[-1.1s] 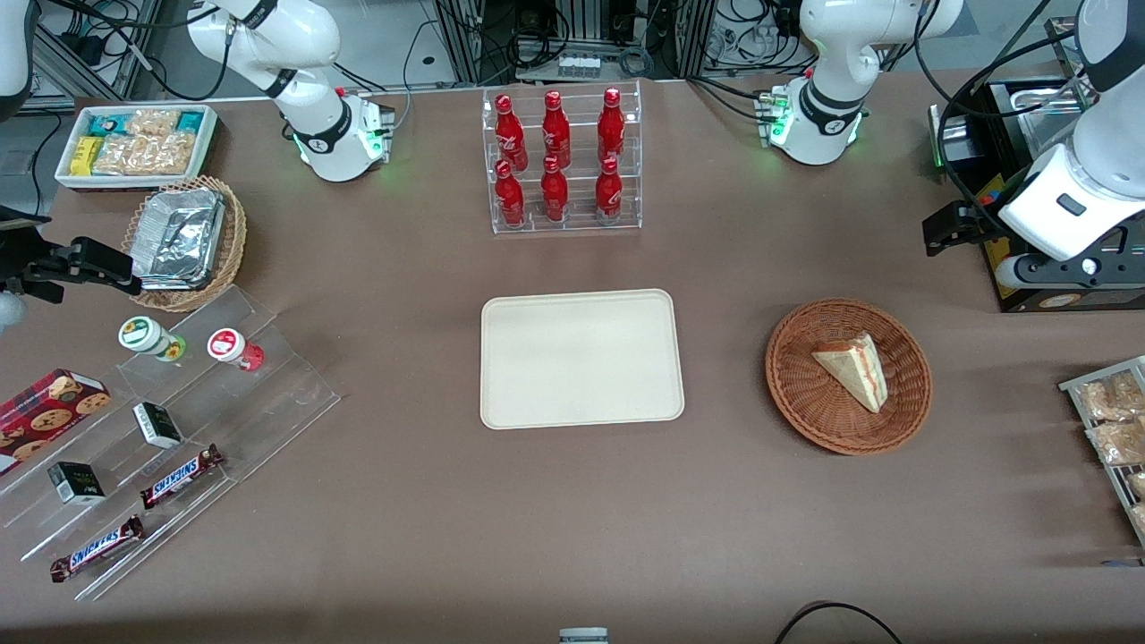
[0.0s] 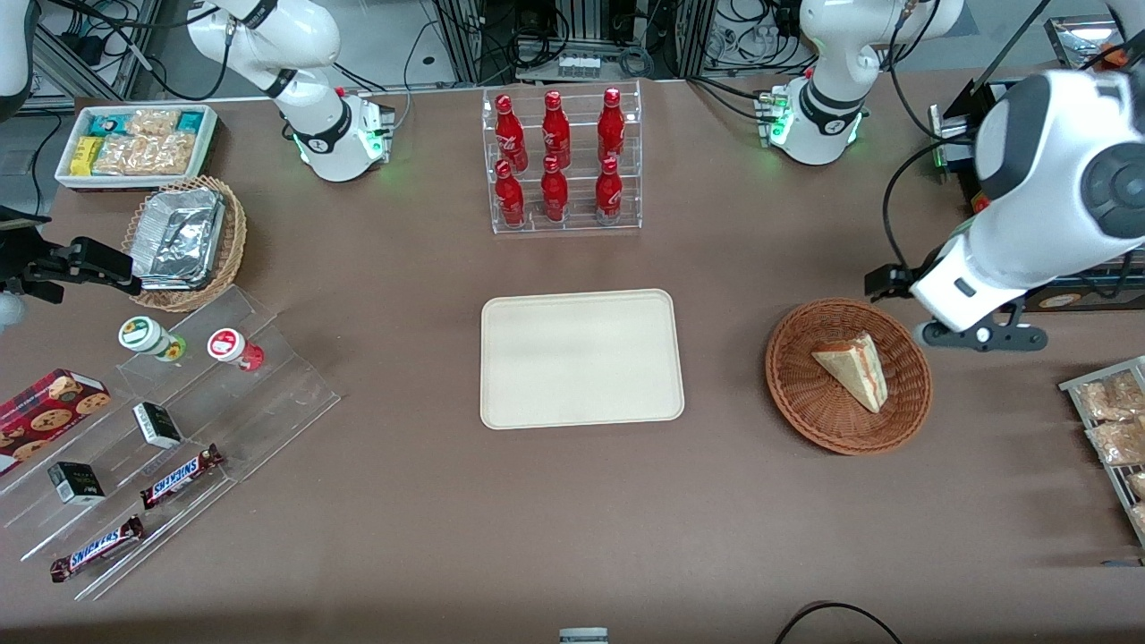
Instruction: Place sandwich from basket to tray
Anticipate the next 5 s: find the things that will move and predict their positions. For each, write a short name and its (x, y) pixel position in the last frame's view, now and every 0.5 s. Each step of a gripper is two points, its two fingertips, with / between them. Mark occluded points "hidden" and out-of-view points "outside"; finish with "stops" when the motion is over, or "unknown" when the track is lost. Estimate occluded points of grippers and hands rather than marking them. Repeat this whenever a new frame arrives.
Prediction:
triangular sandwich: (855, 368) (855, 368) (855, 368) (855, 368) (855, 368) (855, 368) (857, 367) (862, 363) (816, 361) (740, 359) (642, 352)
gripper: (876, 296)/(942, 299) (855, 326)/(915, 326) (854, 341)/(905, 325) (847, 364)/(887, 337) (845, 366)/(885, 340) (847, 374)/(885, 348) (847, 369)/(874, 346) (855, 358)/(867, 347) (837, 350)/(845, 344) (724, 338)/(733, 334) (633, 334)/(642, 332)

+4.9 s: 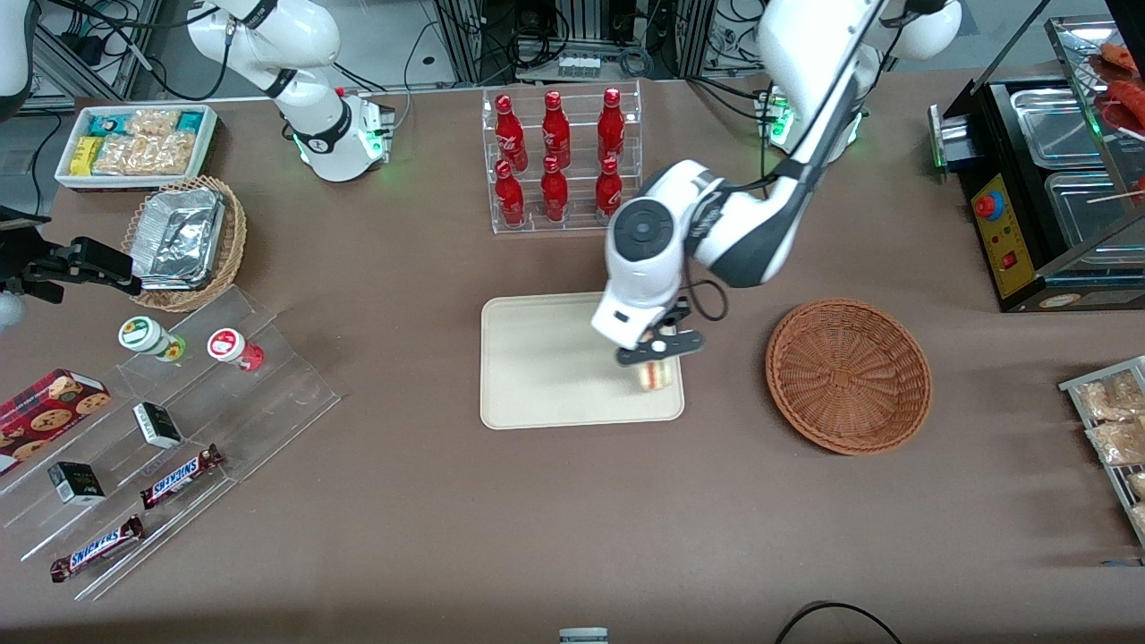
triangular sandwich: (655, 352) (594, 351) (577, 352) stops
gripper: (645, 334)/(655, 332) (592, 334)/(602, 334) (576, 339)/(585, 339) (575, 341)/(584, 341) (580, 343)/(589, 342) (563, 341)/(600, 341) (554, 330)/(604, 329) (592, 321)/(649, 325) (682, 360)/(744, 356) (764, 351)/(829, 349) (829, 327)/(894, 323)

